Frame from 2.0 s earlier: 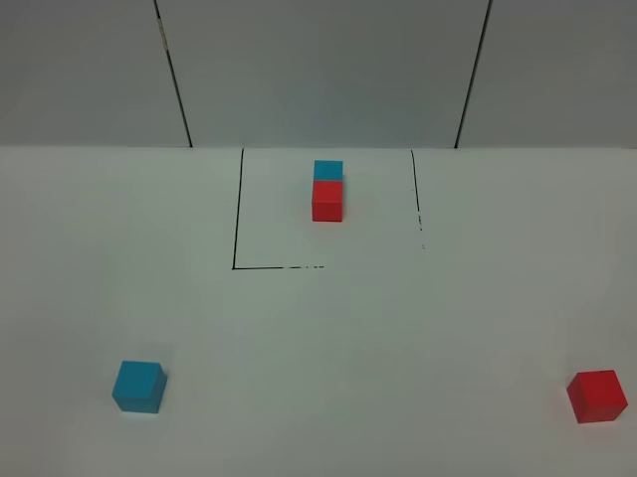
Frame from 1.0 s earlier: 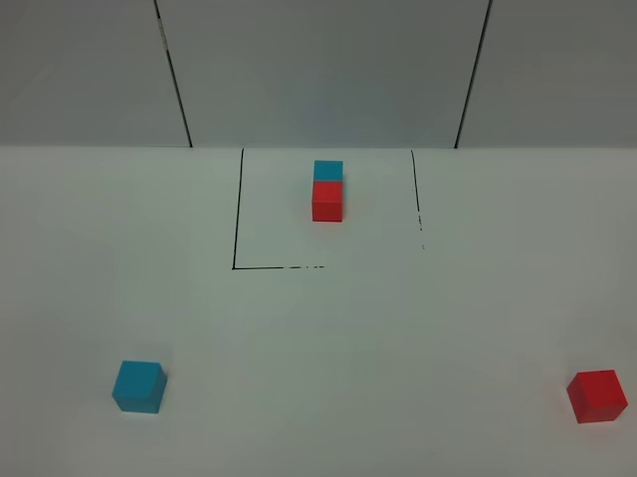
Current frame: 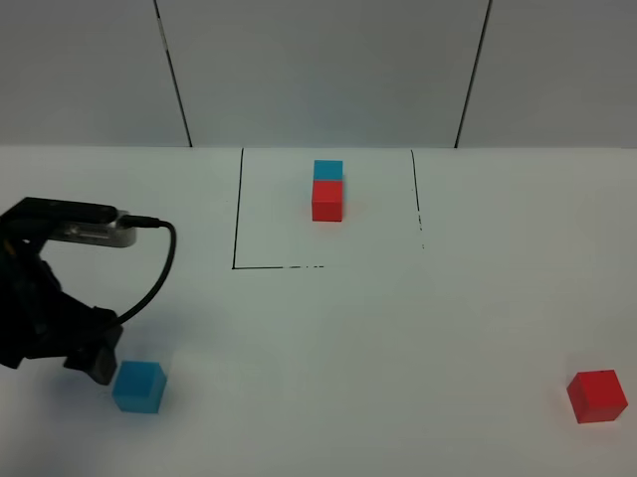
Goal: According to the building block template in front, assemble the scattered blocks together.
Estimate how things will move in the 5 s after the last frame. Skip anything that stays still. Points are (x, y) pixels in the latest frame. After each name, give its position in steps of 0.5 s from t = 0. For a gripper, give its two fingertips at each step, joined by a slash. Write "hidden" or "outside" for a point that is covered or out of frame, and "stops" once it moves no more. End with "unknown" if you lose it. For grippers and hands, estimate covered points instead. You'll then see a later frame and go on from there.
blue cube: (139, 387) (139, 387) (139, 387) (139, 387) (182, 333) (226, 278) (312, 300) (352, 319) (351, 329) stops
left gripper: (14, 367)/(105, 384) (75, 381)/(157, 395) (93, 388)/(172, 400) (103, 399)/(170, 409) (163, 336)/(198, 361) (224, 269)/(228, 310) (306, 293)/(303, 338) (346, 312)/(342, 358) (348, 322)/(345, 369) (349, 323)/(351, 370) (347, 305)/(346, 361)

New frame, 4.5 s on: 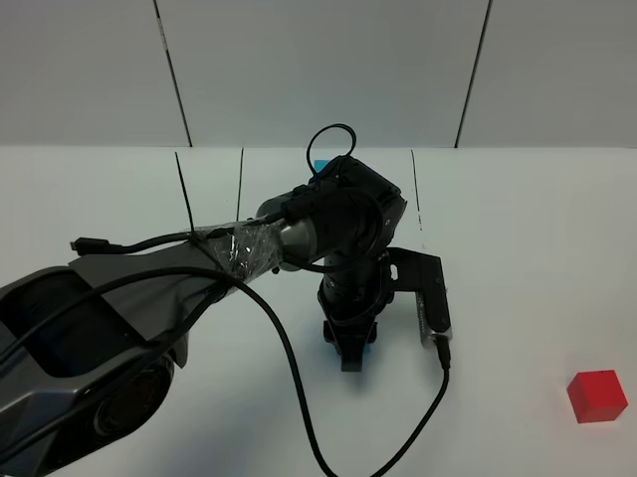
left gripper: (349, 323)/(351, 370) (347, 304)/(346, 360) (345, 285)/(340, 351) outside outside outside outside outside outside outside outside

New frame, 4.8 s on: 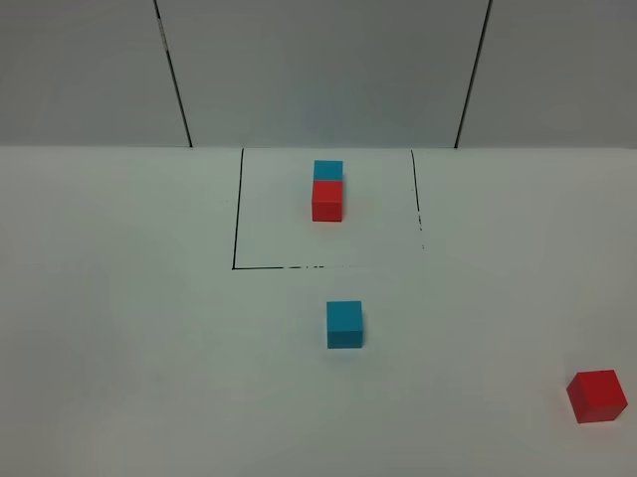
red cube: (597, 396) (597, 396) (597, 396) (597, 396) (597, 396) (597, 396) (591, 387) (549, 332) (508, 277) (467, 291) (426, 312)
right gripper: outside outside outside (635, 411)/(635, 409) (586, 405)/(635, 403) (550, 404)/(635, 403) (545, 407)/(628, 406) (532, 344)/(579, 366) (520, 281)/(530, 326) (479, 291)/(487, 337) (436, 306)/(444, 352)

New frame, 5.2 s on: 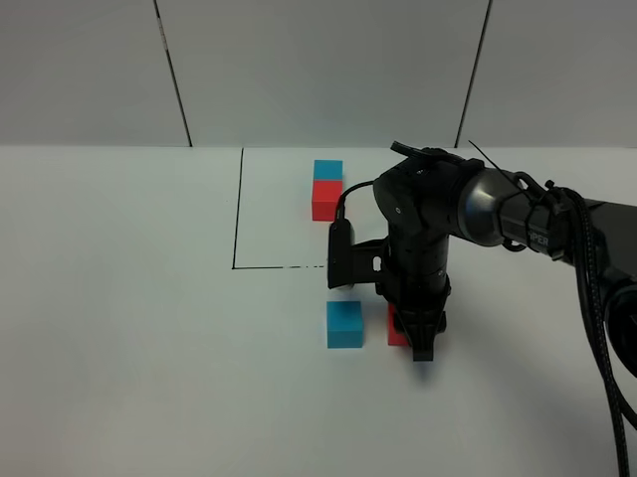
red cube: (406, 322) (400, 323) (394, 324) (389, 324) (379, 324) stops
right gripper: (415, 314)/(423, 360) (411, 315)/(418, 361) (407, 316)/(414, 362) (402, 317)/(409, 363) (395, 319)/(400, 365) (398, 306)/(403, 353) (423, 242)/(424, 286) (447, 179)/(444, 219) outside outside (600, 182)/(628, 221)

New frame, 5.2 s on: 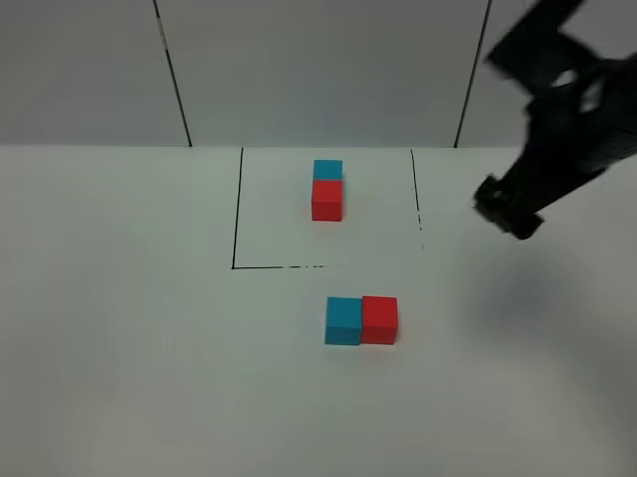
blue cube: (343, 321) (343, 321) (343, 321) (342, 320) (340, 318) (336, 299) (339, 301) (339, 308) (337, 313) (335, 318) (334, 318)
red cube: (379, 320) (379, 320) (379, 320) (378, 320) (377, 320) (355, 317) (344, 329) (342, 337) (340, 342) (338, 348) (338, 348)
right gripper: (492, 192)/(503, 231) (393, 267)/(397, 327) (365, 296)/(367, 365) (362, 302)/(362, 361) (358, 309)/(356, 358) (330, 315)/(359, 313) (320, 326)/(362, 314) (320, 334)/(361, 325) (319, 341)/(360, 334) (318, 349)/(358, 343) (293, 351)/(367, 343)

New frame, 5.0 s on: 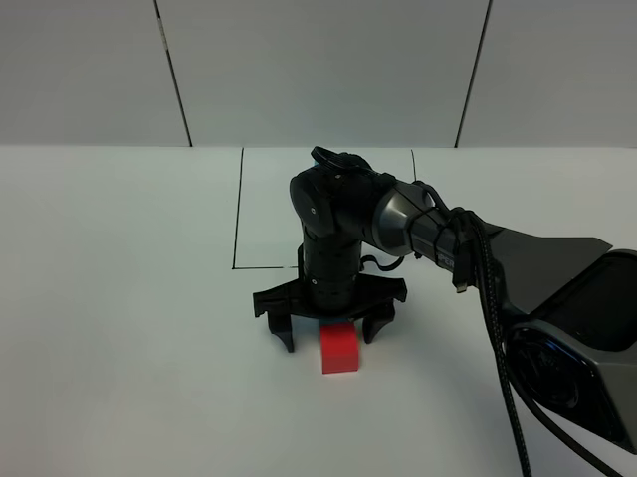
right gripper: (291, 351)/(368, 343) (286, 306)/(381, 294) (371, 216)/(469, 209) (533, 173)/(631, 169) outside outside outside outside outside outside outside

